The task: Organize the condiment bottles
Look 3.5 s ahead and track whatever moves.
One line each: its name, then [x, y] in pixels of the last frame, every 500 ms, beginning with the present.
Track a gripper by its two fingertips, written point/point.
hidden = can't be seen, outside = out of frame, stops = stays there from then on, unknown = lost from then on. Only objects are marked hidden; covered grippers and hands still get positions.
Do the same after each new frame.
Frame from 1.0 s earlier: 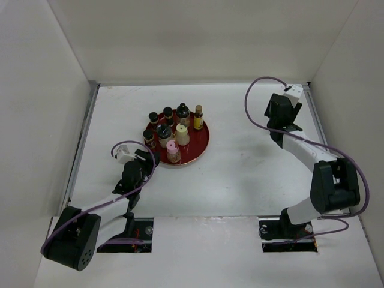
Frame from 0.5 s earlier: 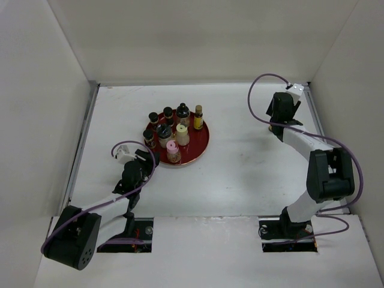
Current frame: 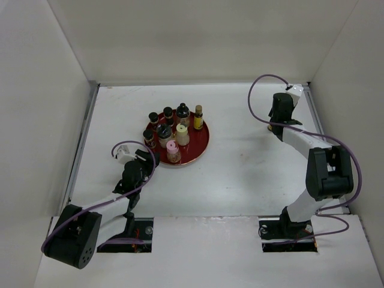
small yellow-label bottle: [274, 121] [251, 119] [207, 131] hidden hidden [194, 135] stops
robot's left gripper: [152, 159]/[158, 153] [152, 159]/[158, 153] [151, 155]/[157, 149] [150, 155]/[156, 149] [148, 155]/[155, 149] [145, 157]/[153, 150] [136, 160]/[144, 150] [133, 165]/[143, 154]
robot's right gripper: [278, 109]/[284, 112] [254, 110]/[261, 112] [207, 123]/[213, 122] [193, 127]/[199, 126] [186, 128]/[198, 125] [195, 124]/[216, 120] [224, 129]/[244, 131] [223, 132]/[242, 136]

